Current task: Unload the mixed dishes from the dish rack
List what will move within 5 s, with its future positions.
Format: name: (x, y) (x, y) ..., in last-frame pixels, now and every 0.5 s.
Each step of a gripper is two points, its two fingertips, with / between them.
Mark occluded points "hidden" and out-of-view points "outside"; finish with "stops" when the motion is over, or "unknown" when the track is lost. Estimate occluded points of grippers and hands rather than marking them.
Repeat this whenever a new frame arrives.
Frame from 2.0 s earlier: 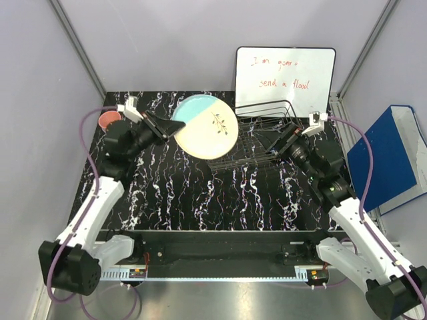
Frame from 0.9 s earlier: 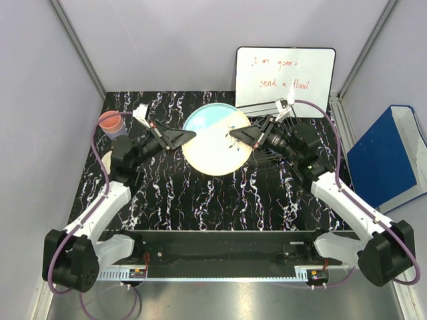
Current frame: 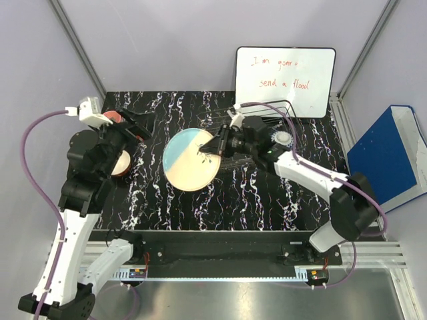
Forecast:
cream and light blue plate: (192, 159) (170, 157) (162, 155) (159, 153) (158, 151) (160, 150) (162, 152) (164, 155) stops
patterned bowl, blue outside and red inside: (282, 140) (282, 141) (282, 141) (282, 141) (282, 141) (282, 141) (284, 141) (291, 142) stops
black wire dish rack: (253, 137) (254, 137) (254, 137) (255, 136) (255, 136) (255, 136) (259, 135) (264, 136) stops
robot's left gripper: (134, 121)/(154, 113) (126, 135)/(147, 127) (125, 140)/(146, 131) (130, 142)/(151, 134) (134, 144)/(154, 136) (137, 145)/(158, 137) (140, 145)/(160, 137) (144, 145)/(164, 137) (147, 144)/(166, 136) (148, 141)/(167, 133) (176, 144)/(195, 139)
robot's right gripper: (201, 149)/(202, 150) (177, 149)/(179, 149) (169, 146)/(170, 147) (168, 147)/(169, 148) (165, 142)/(166, 143) (166, 141)/(169, 143) (163, 142)/(175, 147) (171, 146)/(185, 152) (177, 144)/(192, 151) (163, 116)/(176, 121) (246, 102)/(264, 105)

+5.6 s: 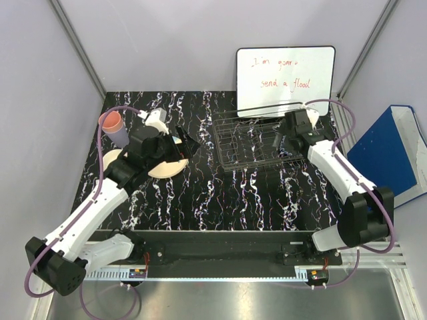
robot's left gripper: (179, 148)/(199, 144) (181, 149)/(200, 145) (180, 148)/(200, 145) (193, 153)/(214, 150) (187, 150)/(209, 147) (189, 152)/(210, 150) stops
robot's right gripper: (279, 144)/(300, 152) (287, 144)/(305, 153) (288, 136)/(304, 146) (289, 109)/(305, 117) (284, 121)/(302, 127) (285, 133)/(302, 139) (285, 135)/(302, 141) (285, 130)/(302, 136) (287, 130)/(300, 135) (290, 130)/(300, 133) (291, 131)/(301, 135)

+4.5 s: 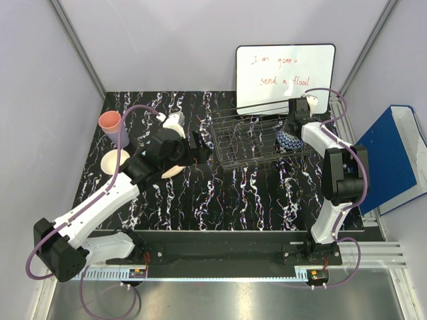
patterned bowl, blue outside and red inside: (290, 140) (292, 137) (283, 129) (273, 125) (272, 126) (271, 126) (268, 127) (259, 127) (245, 124) (235, 149) (228, 160)
robot's left gripper: (190, 153)/(211, 151) (190, 153)/(211, 151) (190, 153)/(211, 151) (190, 153)/(211, 151) (190, 153)/(211, 151) (190, 153)/(211, 151) (190, 153)/(211, 151) (190, 153)/(211, 151) (195, 147)/(215, 145) (198, 145)/(218, 145) (207, 151)/(225, 153)
robot's right gripper: (290, 130)/(300, 133) (291, 131)/(301, 135) (298, 118)/(298, 118) (295, 120)/(295, 120) (288, 122)/(293, 124) (277, 128)/(286, 132) (278, 136)/(278, 136) (285, 124)/(285, 124) (266, 120)/(266, 120) (248, 152)/(248, 152) (241, 157)/(241, 157)

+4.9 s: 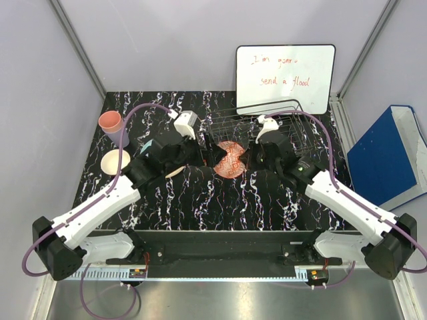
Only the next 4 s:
patterned bowl, blue outside and red inside: (229, 159) (226, 161) (219, 164) (210, 168) (200, 190) (204, 188) (205, 185) stops
robot's left gripper: (206, 150)/(226, 152) (213, 155)/(213, 155) (216, 161)/(219, 161) (200, 164)/(204, 165) (187, 195)/(190, 194) (199, 189)/(202, 188) (200, 189)/(203, 187) (200, 191)/(211, 184) (180, 188)/(196, 181)
robot's right gripper: (241, 158)/(241, 158) (240, 158)/(240, 158) (235, 160)/(235, 160) (232, 155)/(251, 153) (242, 163)/(261, 161) (241, 165)/(260, 164) (242, 167)/(260, 166) stops

